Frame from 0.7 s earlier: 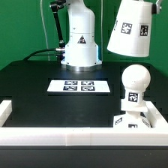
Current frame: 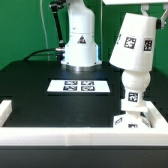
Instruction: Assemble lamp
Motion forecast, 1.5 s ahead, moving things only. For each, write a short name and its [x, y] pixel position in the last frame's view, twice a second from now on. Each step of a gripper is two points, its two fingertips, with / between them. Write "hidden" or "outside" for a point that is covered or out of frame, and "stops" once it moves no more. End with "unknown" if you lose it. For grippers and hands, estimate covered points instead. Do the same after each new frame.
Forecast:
white lamp shade: [136, 43] [137, 57] [136, 74] [133, 90]
white lamp base: [133, 119] [130, 119] [129, 120] [131, 120]
gripper: [153, 28]/[156, 28] [154, 43]/[157, 43] [154, 61]/[156, 61] [145, 61]/[158, 61]

